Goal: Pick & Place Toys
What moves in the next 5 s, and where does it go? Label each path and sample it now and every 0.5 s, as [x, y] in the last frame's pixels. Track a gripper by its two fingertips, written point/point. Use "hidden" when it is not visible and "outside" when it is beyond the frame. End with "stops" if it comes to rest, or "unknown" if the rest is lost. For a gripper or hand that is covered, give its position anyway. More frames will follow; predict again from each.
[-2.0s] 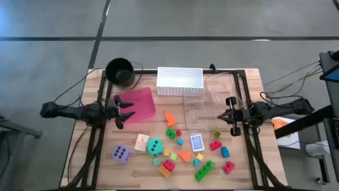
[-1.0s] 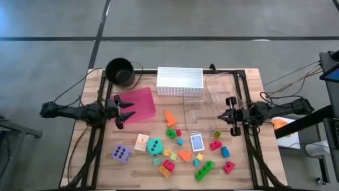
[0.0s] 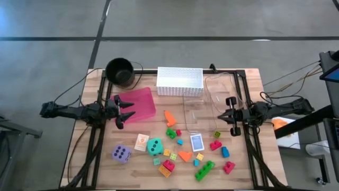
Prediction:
robot's left gripper: [134, 104]/[135, 112] [134, 104]/[135, 112] [134, 104]/[135, 112] [134, 104]/[135, 112] [134, 104]/[135, 112] [133, 102]/[135, 107] [131, 99]/[132, 105] [124, 97]/[123, 107] [125, 98]/[124, 107] [125, 97]/[124, 107] [127, 99]/[127, 108]
robot's right gripper: [217, 118]/[217, 117] [217, 118]/[217, 117] [217, 118]/[217, 117] [217, 118]/[217, 117] [218, 117]/[218, 117] [219, 115]/[219, 115] [220, 105]/[220, 104] [221, 103]/[221, 103] [221, 101]/[221, 101] [219, 104]/[219, 103] [215, 103]/[215, 103]

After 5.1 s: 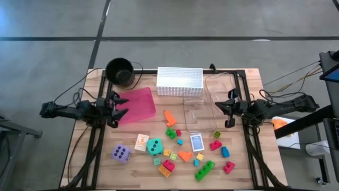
robot's left gripper: [129, 101]/[129, 110] [134, 105]/[134, 114] [135, 107]/[135, 116] stops
robot's right gripper: [214, 103]/[214, 103] [214, 104]/[214, 103] [208, 108]/[208, 108] [193, 112]/[193, 112] [180, 119]/[180, 116] [168, 134]/[166, 122] [158, 151]/[153, 137] [154, 154]/[150, 140] [157, 154]/[153, 141] [161, 154]/[157, 141] [163, 154]/[159, 141]

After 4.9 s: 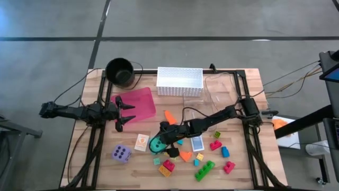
large teal die: [158, 144] [158, 145] [157, 145] [157, 145] [157, 145] [158, 145] [160, 144] [169, 132] [180, 117] [192, 105] [194, 107]
robot's right gripper: [162, 154]/[158, 141] [163, 154]/[159, 141] [162, 155]/[158, 141] [161, 155]/[157, 142] [161, 154]/[157, 142] [161, 154]/[157, 141] [163, 152]/[159, 139] [168, 140]/[165, 126] [189, 117]/[190, 104] [192, 108]/[196, 96] [193, 110]/[197, 98]

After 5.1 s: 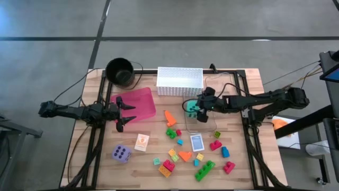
robot's left gripper: [136, 108]/[136, 117] [136, 108]/[136, 117] [135, 104]/[136, 113] [136, 115]/[135, 123] [136, 114]/[135, 121] [136, 115]/[135, 122] [136, 113]/[135, 121] [136, 113]/[135, 121] [136, 113]/[135, 121] [136, 113]/[135, 121] [137, 114]/[133, 127]
robot's right gripper: [192, 109]/[196, 97] [188, 107]/[193, 95] [184, 117]/[185, 103] stops

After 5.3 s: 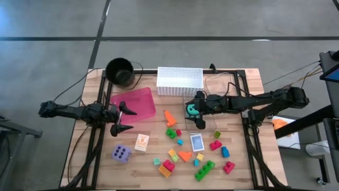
robot's left gripper: [137, 115]/[133, 127] [133, 116]/[129, 129] [130, 129]/[127, 143] [126, 139]/[123, 153] [126, 144]/[121, 158] [126, 147]/[121, 161] stops

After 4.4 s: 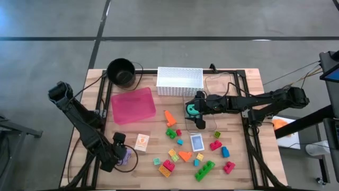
large purple die: [122, 155] [122, 155] [130, 148] [138, 140] [145, 132] [156, 123] [167, 114] [172, 109] [168, 108] [164, 107] [163, 106]
robot's left gripper: [125, 148]/[120, 162] [126, 148]/[120, 162] [127, 146]/[121, 161] [131, 141]/[127, 156] [144, 125]/[146, 140] [162, 108]/[164, 123] [169, 103]/[170, 118] [172, 100]/[174, 116] [168, 100]/[170, 114] [165, 101]/[168, 114] [165, 100]/[169, 113]

